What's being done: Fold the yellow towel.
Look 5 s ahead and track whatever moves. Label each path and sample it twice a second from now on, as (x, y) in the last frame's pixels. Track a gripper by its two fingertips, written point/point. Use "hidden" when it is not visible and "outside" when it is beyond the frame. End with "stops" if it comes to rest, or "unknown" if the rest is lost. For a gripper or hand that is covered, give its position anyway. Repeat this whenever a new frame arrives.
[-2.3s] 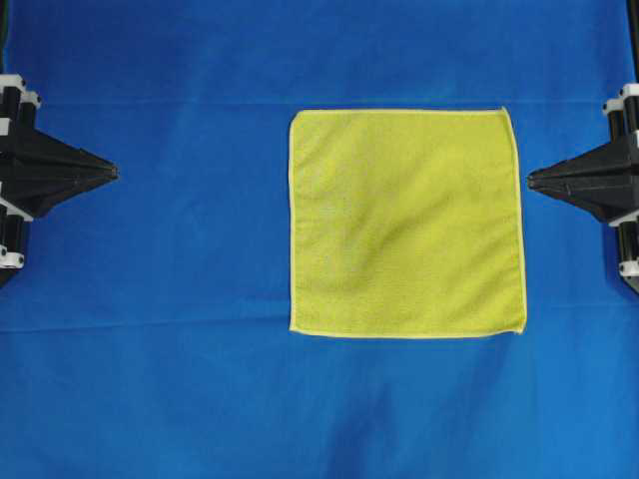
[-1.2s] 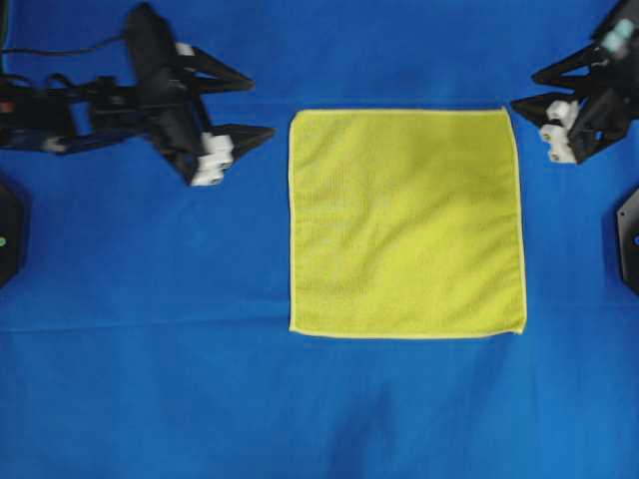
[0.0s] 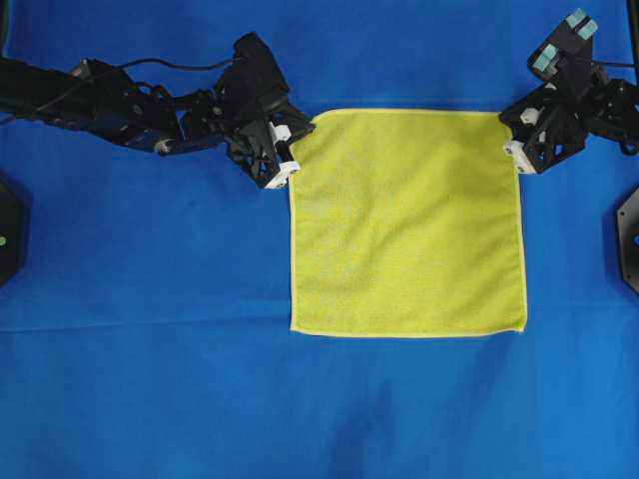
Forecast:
yellow towel: (406, 224) (408, 222) (411, 237) (411, 265) (410, 278) (409, 281) (409, 281) (409, 281) (410, 279) (411, 273) (412, 265)
robot's left gripper: (314, 123)/(317, 130) (315, 111)/(318, 118) (317, 173)/(319, 181) (321, 271)/(321, 280) (316, 319)/(315, 328) (319, 311)/(318, 320) (317, 277)/(309, 341) (319, 203)/(323, 263) (308, 199)/(315, 252) (310, 226)/(312, 240) (310, 228)/(310, 238)
robot's right gripper: (499, 124)/(510, 112) (508, 110)/(519, 98) (508, 160)/(517, 146) (512, 269)/(516, 253) (524, 323)/(527, 306) (515, 328)/(517, 311) (510, 344)/(516, 288) (502, 249)/(523, 197) (504, 244)/(528, 195) (510, 229)/(518, 213) (509, 221)/(517, 205)

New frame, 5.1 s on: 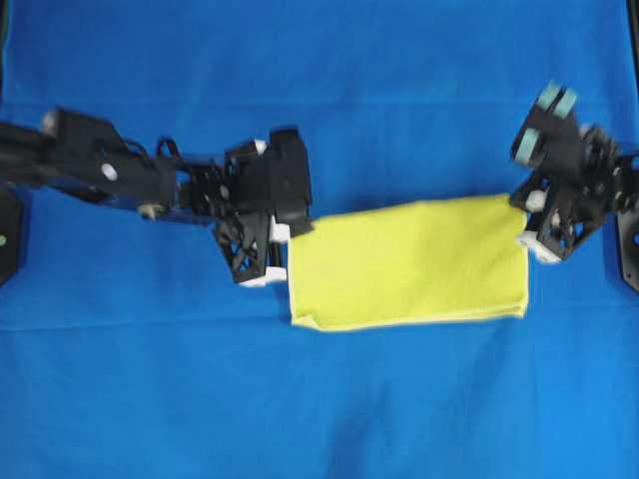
yellow towel: (412, 263) (410, 222) (415, 194) (415, 173) (411, 167) (460, 169) (450, 184) (410, 184) (390, 182) (378, 187) (368, 191)
robot's left gripper: (312, 224)/(313, 234) (300, 204)/(300, 215) (316, 226)/(316, 237) (388, 268)/(387, 280) (425, 272)/(425, 284) (483, 279)/(483, 291) (488, 286)/(488, 298) (390, 278)/(390, 289) (372, 284)/(372, 295) (359, 264)/(357, 327) (307, 248)/(302, 314)
robot's right gripper: (510, 212)/(519, 195) (532, 183)/(543, 165) (515, 116)/(529, 100) (444, 38)/(458, 21) (411, 26)/(425, 9) (461, 30)/(476, 13) (440, 57)/(453, 40) (369, 59)/(380, 43) (351, 66)/(361, 49) (343, 85)/(372, 37) (370, 96)/(400, 44)

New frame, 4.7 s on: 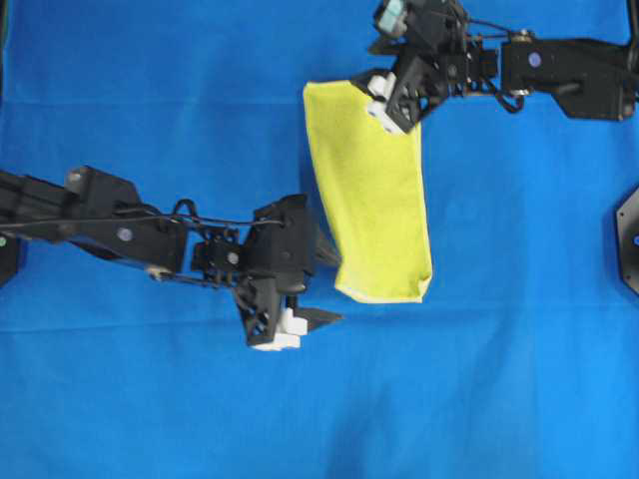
yellow towel: (371, 190) (365, 193) (365, 193) (365, 193) (365, 193) (367, 191) (368, 185) (368, 170) (369, 165) (371, 193) (369, 208)
robot's left gripper: (345, 261)/(343, 324) (273, 213)/(270, 280) (208, 141)/(211, 209) (231, 121)/(239, 186) (286, 65)/(308, 118) (309, 65)/(333, 109) (320, 85)/(324, 92) (318, 44)/(322, 51) (323, 55)/(327, 64) (320, 160)/(321, 170) (315, 228)/(314, 238)
robot's right gripper: (348, 89)/(377, 40) (394, 108)/(421, 53) (448, 157)/(462, 97) (448, 130)/(470, 74) (412, 104)/(443, 58) (399, 110)/(428, 68) (405, 99)/(414, 84) (413, 66)/(424, 51) (417, 61)/(428, 45) (423, 146)/(431, 127) (421, 217)/(426, 197)

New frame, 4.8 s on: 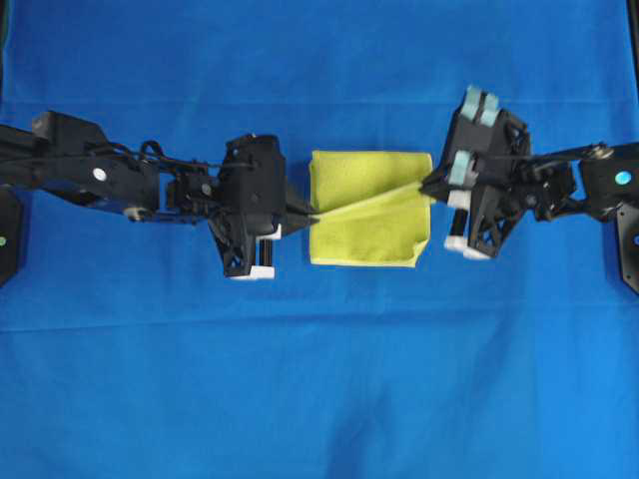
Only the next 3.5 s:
robot's left gripper: (315, 213)/(315, 222) (318, 239)/(317, 248) (320, 224)/(318, 264) (304, 218)/(299, 269) (229, 204)/(220, 265) (134, 178)/(127, 238) (117, 179)/(112, 236) (117, 179)/(111, 237)
robot's right gripper: (423, 197)/(429, 177) (419, 229)/(422, 210) (415, 253)/(424, 197) (423, 271)/(427, 212) (483, 222)/(491, 154) (544, 215)/(550, 149) (540, 218)/(544, 155) (540, 218)/(544, 155)

